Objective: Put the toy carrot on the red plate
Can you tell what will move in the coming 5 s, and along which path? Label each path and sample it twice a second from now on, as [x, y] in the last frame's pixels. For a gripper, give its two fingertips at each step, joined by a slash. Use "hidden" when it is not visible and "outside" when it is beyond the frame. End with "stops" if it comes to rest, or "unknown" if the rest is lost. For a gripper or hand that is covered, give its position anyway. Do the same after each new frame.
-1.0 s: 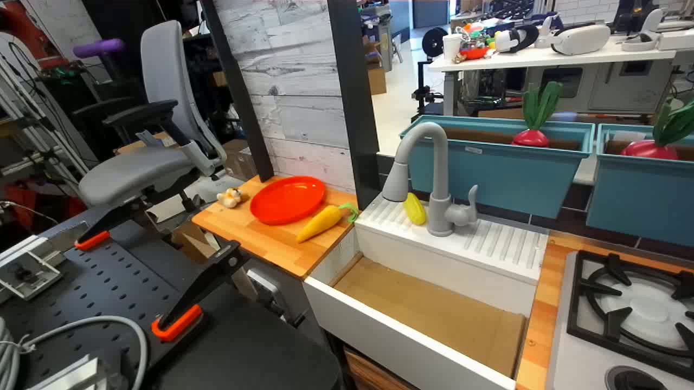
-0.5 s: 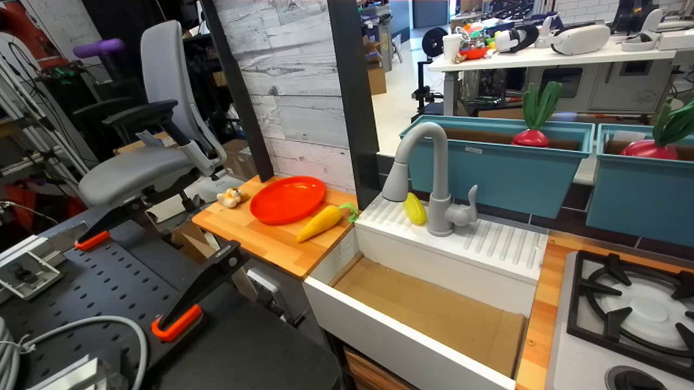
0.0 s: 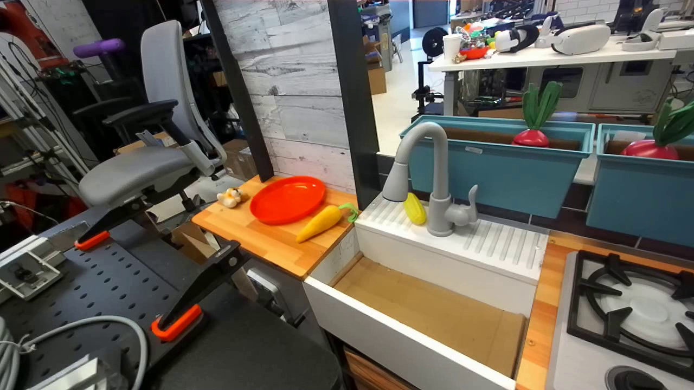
gripper: outside outside outside [142, 69]/[159, 67] [185, 153]/[199, 136] [221, 189]/[233, 166] [230, 197]/[240, 174] [230, 197]/[240, 174] [230, 197]/[240, 174] [237, 193]/[246, 170] [283, 174]/[283, 154]

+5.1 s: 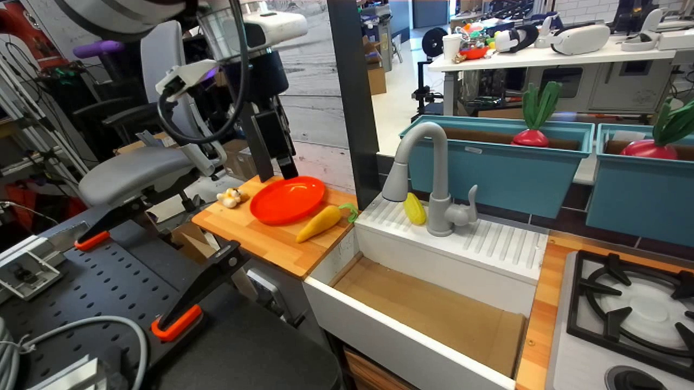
orange toy carrot: [324, 221] [324, 221] [324, 221] [323, 220] [302, 206] [281, 192] [271, 183] [279, 181] [287, 193] stops
gripper: [290, 176]/[290, 156] [313, 198]/[310, 177] [329, 218]/[325, 196] [337, 226]/[332, 209] [327, 222]/[325, 217] [298, 196]/[297, 193] [277, 177]/[276, 174] [290, 180]/[289, 177] [296, 195]/[294, 186] [292, 195]/[289, 174] [271, 194]/[269, 172]

